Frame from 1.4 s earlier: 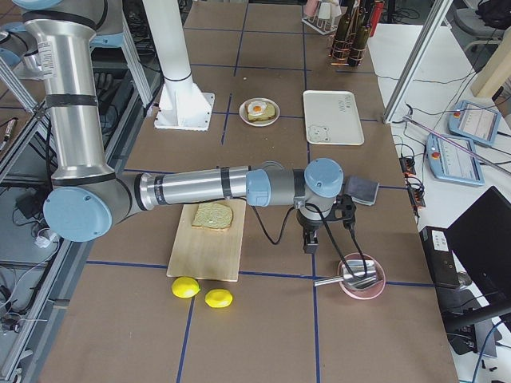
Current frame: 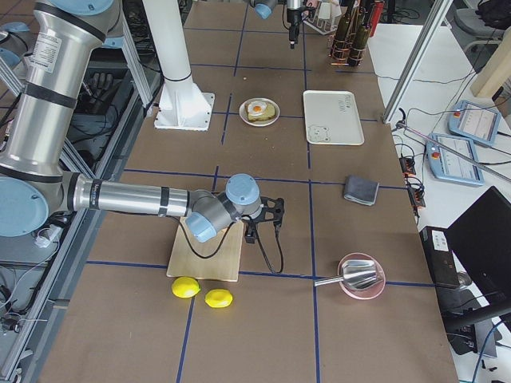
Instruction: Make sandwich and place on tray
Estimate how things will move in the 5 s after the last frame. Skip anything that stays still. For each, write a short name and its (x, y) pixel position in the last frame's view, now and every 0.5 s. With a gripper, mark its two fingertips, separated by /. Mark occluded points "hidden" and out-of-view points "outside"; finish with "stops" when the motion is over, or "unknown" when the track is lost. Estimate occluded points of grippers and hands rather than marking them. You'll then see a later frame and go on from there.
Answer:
plain bread slice: hidden hidden hidden (212, 216) (212, 216) (213, 215) (215, 212) (232, 179) (250, 145) (265, 114) (260, 108)
robot's left gripper: (294, 45)/(291, 50) (288, 55)/(287, 59) stops
robot's right gripper: (257, 213)/(253, 237) (226, 208)/(221, 231) (214, 213)/(209, 234) (209, 218)/(205, 237) (207, 224)/(204, 234) (207, 226)/(205, 231) (210, 220)/(209, 223) (227, 190)/(227, 193) (257, 150)/(256, 152) (261, 113)/(261, 115) (254, 108)/(254, 109)

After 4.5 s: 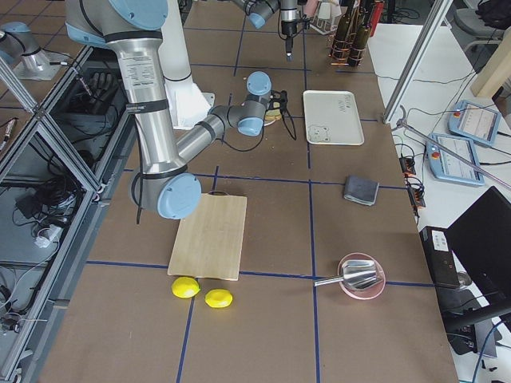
plain bread slice: (266, 114) (260, 108) (261, 109) (261, 109) (261, 109) (261, 109) (261, 109) (261, 109) (267, 107) (291, 104) (315, 100)
white round plate: (259, 112) (259, 112) (259, 112) (259, 112) (259, 112) (259, 112) (259, 112) (260, 111) (266, 110) (290, 108) (314, 106)
bread slice with fried egg: (260, 111) (260, 111) (260, 111) (260, 111) (260, 111) (260, 111) (260, 111) (261, 111) (267, 110) (290, 108) (314, 106)
robot's left gripper: (288, 57)/(288, 62) (288, 58)/(288, 62) (288, 58)/(287, 62) (282, 65)/(281, 69) (264, 85)/(264, 89) (256, 96)/(256, 99) (255, 101)/(255, 103) (256, 102)/(256, 102) (259, 99)/(260, 99) (276, 96)/(276, 96) (300, 96)/(300, 96)
robot's right gripper: (262, 115)/(262, 117) (254, 107)/(254, 109) (256, 111)/(256, 112) (264, 105)/(263, 117) (282, 109)/(280, 126) (287, 113)/(285, 130) (289, 113)/(287, 130) (289, 114)/(287, 131) (289, 118)/(287, 136) (285, 142)/(285, 161) (288, 177)/(293, 197)

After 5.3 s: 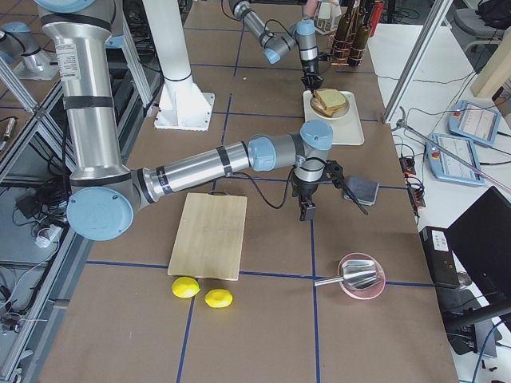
plain bread slice: (331, 98) (337, 102) (340, 105) stops
white round plate: (330, 105) (337, 109) (338, 111) stops
bread slice with fried egg: (329, 105) (336, 108) (338, 110) stops
robot's left gripper: (312, 97)/(313, 97) (319, 101)/(320, 101) (312, 96)/(318, 96) (308, 75)/(315, 77) (314, 37)/(315, 44) outside/(313, 8) outside outside outside outside outside
robot's right gripper: (295, 197)/(302, 219) (297, 204)/(304, 227) (298, 204)/(306, 227) (300, 204)/(307, 228) (296, 209)/(303, 232) (295, 208)/(300, 233) (293, 209)/(297, 235) (292, 213)/(295, 239) (290, 225)/(289, 253) (286, 235)/(285, 263) (286, 248)/(286, 276)

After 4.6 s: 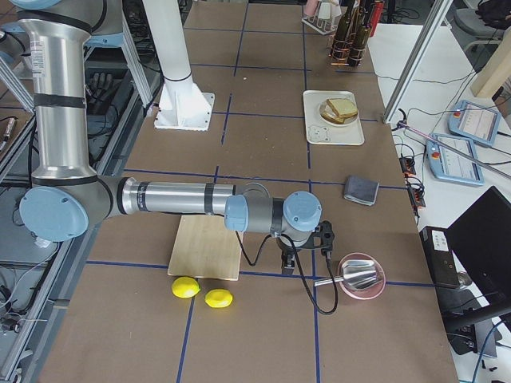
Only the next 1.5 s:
robot's right gripper: (286, 238)/(285, 266) (287, 249)/(287, 278) stops

